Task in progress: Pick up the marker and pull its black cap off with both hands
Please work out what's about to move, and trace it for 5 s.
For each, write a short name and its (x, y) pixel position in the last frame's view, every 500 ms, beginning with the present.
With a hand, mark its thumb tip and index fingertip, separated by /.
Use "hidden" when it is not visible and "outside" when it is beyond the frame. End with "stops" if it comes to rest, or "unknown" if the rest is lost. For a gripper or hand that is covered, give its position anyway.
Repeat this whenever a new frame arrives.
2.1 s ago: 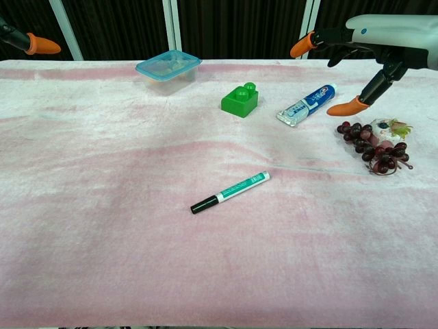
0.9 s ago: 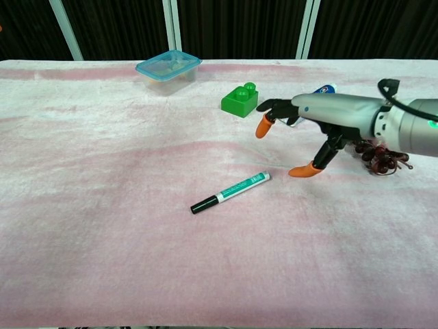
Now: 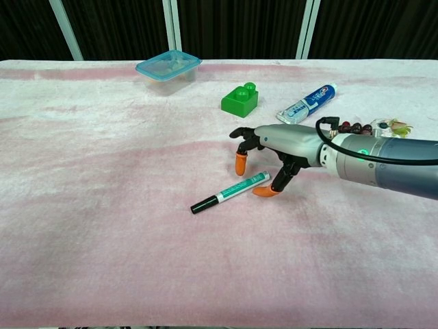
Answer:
green and white marker: (238, 189) (238, 189) (238, 189) (238, 190) (241, 184) (261, 156) (287, 113) (272, 106) (253, 113) (241, 121) (239, 120)
black marker cap: (205, 204) (205, 204) (204, 204) (203, 202) (204, 194) (220, 162) (245, 112) (230, 103) (211, 109) (198, 116) (196, 115)
left robot hand: outside outside outside outside (9, 56)/(31, 1) (40, 89)/(69, 8) (89, 129)/(122, 62) (137, 135)/(163, 82) (166, 130)/(186, 87) (176, 128)/(193, 96) (176, 130)/(190, 103)
right robot hand: (253, 191)/(240, 175) (245, 193)/(236, 181) (245, 193)/(238, 184) (243, 193)/(240, 186) (246, 187)/(243, 180) (264, 161)/(261, 153) (291, 118)/(288, 110) (276, 112)/(274, 104) (258, 119)/(257, 110) (246, 126)/(245, 117) (244, 127)/(244, 117)

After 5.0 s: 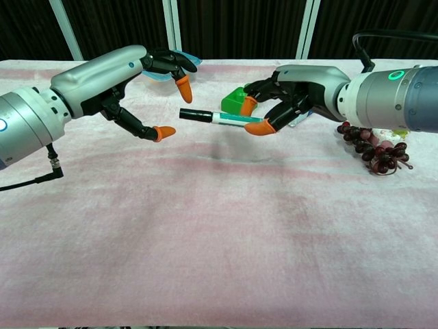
green and white marker: (239, 121) (236, 117) (235, 114) (235, 113) (236, 113) (240, 113) (259, 115) (291, 132) (299, 165) (298, 188) (298, 188)
black marker cap: (196, 115) (193, 114) (191, 111) (191, 109) (192, 108) (190, 103) (168, 100) (121, 108) (101, 130) (117, 151) (146, 182)
left robot hand: (176, 130)/(190, 103) (182, 133)/(195, 107) (185, 124)/(196, 104) (185, 119)/(195, 101) (185, 115)/(194, 102) (183, 108)/(190, 97) (161, 104)/(168, 93) (114, 112)/(121, 101) (95, 134)/(101, 125) (106, 151)/(115, 137) (105, 157)/(124, 101)
right robot hand: (244, 127)/(244, 117) (242, 122)/(242, 113) (241, 120)/(242, 111) (241, 119)/(242, 110) (243, 119)/(243, 110) (246, 119)/(247, 109) (267, 121)/(267, 112) (297, 138)/(297, 129) (304, 167)/(301, 148) (307, 178)/(297, 129) (349, 131)/(342, 76)

